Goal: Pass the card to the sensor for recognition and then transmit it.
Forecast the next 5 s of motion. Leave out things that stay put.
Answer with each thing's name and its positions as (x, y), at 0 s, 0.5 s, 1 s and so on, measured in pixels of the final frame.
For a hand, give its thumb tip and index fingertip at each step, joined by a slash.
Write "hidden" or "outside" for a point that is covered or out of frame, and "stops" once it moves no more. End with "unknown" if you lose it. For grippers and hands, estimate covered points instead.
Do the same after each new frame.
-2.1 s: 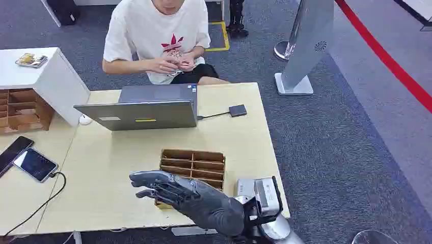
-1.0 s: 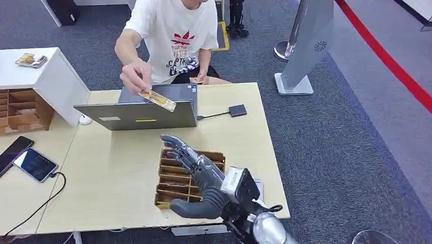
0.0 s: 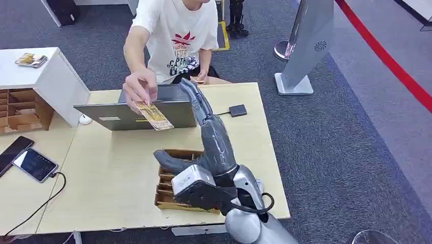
yellow card: (155, 115) (161, 108) (164, 97) (173, 90) (177, 94) (188, 102) (212, 120) (236, 152) (250, 166) stops
small tan card: (197, 80) hidden hidden hidden hidden hidden (218, 110) (210, 146) (210, 161) stops
robot hand: (155, 154)/(181, 81) (164, 120)/(187, 57) (175, 103)/(186, 65) (185, 93)/(185, 85) (187, 95)/(192, 85) (198, 103)/(205, 93) (223, 121)/(231, 113) (246, 152)/(249, 144) (257, 166)/(260, 157) stops
human hand on the left: (144, 102)/(149, 104) (150, 99)/(154, 97) (155, 95)/(158, 90) (168, 76)/(171, 75) (182, 59)/(185, 66) (202, 78)/(206, 83) (216, 104)/(223, 107) (208, 139)/(215, 145) (209, 158)/(216, 166) (209, 157)/(218, 163) (209, 152)/(220, 156)

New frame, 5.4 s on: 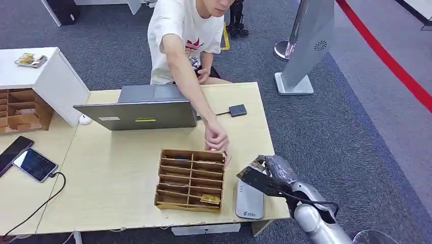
yellow card: (251, 169) (251, 168) (257, 170) (265, 176) (261, 184) (257, 192) (255, 202) (264, 215) (271, 226) (273, 227) (269, 222)
robot hand: (257, 169)/(259, 158) (257, 166)/(258, 156) (262, 166)/(263, 156) (269, 174)/(270, 163) (265, 182)/(264, 170) (262, 191)/(258, 177) (260, 201)/(256, 186) (267, 216)/(270, 200) (274, 229)/(281, 211) (277, 231)/(284, 212) (275, 225)/(278, 206)
human hand on the left: (209, 148)/(221, 150) (208, 128)/(218, 133) (182, 60)/(185, 69) (110, 91)/(104, 96) (106, 102)/(98, 105) (102, 114)/(91, 114) (99, 123)/(87, 122) (101, 126)/(89, 124) (103, 129)/(91, 125) stops
human hand on the right: (198, 72)/(198, 81) (199, 71)/(196, 81) (198, 72)/(190, 80) (192, 76)/(187, 81) (189, 78)/(186, 83) (185, 80)/(184, 85) stops

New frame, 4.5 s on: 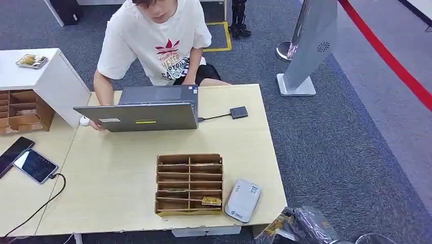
yellow card: (273, 227) (269, 222) (256, 211) (243, 200) (241, 194) (246, 192) (251, 190) (254, 187) (262, 178) (263, 182) (262, 189)
white card reader: (243, 201) (243, 201) (243, 201) (243, 201) (246, 199) (251, 197) (257, 195) stops
robot hand: (277, 231)/(284, 212) (275, 225)/(278, 206) (263, 211)/(263, 196) (249, 201)/(250, 185) (246, 197)/(247, 181) (250, 194)/(250, 180) (254, 192)/(253, 179) (260, 185)/(261, 173) (268, 176)/(270, 165) (268, 178)/(271, 168) (267, 184)/(270, 172)
human hand on the right: (184, 84)/(185, 88) (184, 83)/(185, 88) (181, 76)/(180, 83) (212, 128)/(226, 136) (235, 169)/(260, 173) (238, 176)/(263, 174) (240, 183)/(265, 175) (240, 181)/(265, 172) (240, 178)/(265, 170) stops

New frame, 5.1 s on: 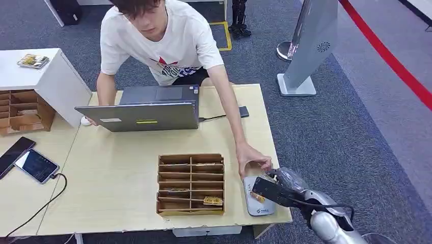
yellow card: (262, 190) (261, 191) (261, 191) (261, 191) (261, 191) (261, 191) (261, 191) (261, 190) (261, 190) (261, 188) (261, 171)
robot hand: (267, 185)/(269, 173) (266, 186)/(269, 174) (265, 187)/(267, 175) (265, 187)/(267, 175) (265, 187)/(267, 174) (265, 186)/(267, 174) (265, 186)/(267, 173) (265, 185)/(267, 173) (265, 185)/(267, 173) (265, 183)/(267, 171) (266, 169)/(270, 158)
human hand on the left: (98, 125)/(88, 121) (98, 125)/(88, 121) (99, 125)/(88, 121) (99, 125)/(88, 121) (100, 126)/(88, 122) (100, 127)/(88, 123) (101, 128)/(88, 123) (102, 128)/(88, 123) (102, 128)/(88, 123) (101, 128)/(87, 123) (100, 108)/(82, 105)
human hand on the right: (242, 178)/(264, 168) (238, 169)/(258, 162) (228, 144)/(240, 145) (209, 86)/(213, 88) (214, 76)/(218, 79) (229, 80)/(234, 83) (244, 83)/(250, 86) stops

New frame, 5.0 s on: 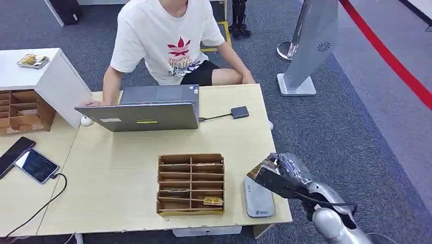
yellow card: (261, 171) (241, 138) (206, 99) (174, 79) (130, 86) (101, 97) (99, 101) (98, 101) stops
robot hand: (266, 169)/(270, 158) (252, 137)/(254, 127) (217, 97)/(219, 85) (182, 81)/(183, 64) (164, 115)/(170, 63) (177, 157)/(188, 86) (196, 179)/(208, 112) (204, 189)/(213, 127) (207, 193)/(210, 137) (206, 189)/(205, 148) (203, 181)/(201, 159)
human hand on the left: (100, 108)/(82, 105) (176, 63)/(173, 67) (203, 90)/(186, 83) (167, 74)/(159, 85) (130, 82)/(119, 93) (111, 99)/(93, 100) (111, 103)/(90, 100) stops

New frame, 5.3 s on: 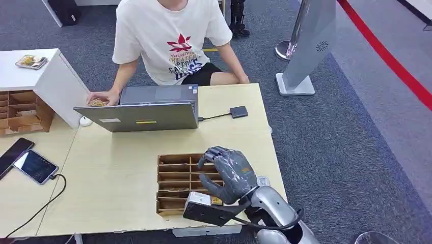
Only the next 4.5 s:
robot hand: (200, 176)/(199, 166) (197, 179)/(196, 173) (187, 183)/(185, 174) (180, 179)/(178, 170) (182, 172)/(180, 161) (188, 164)/(186, 151) (192, 159)/(190, 144) (194, 160)/(191, 145) (196, 164)/(193, 146) (196, 168)/(193, 148)

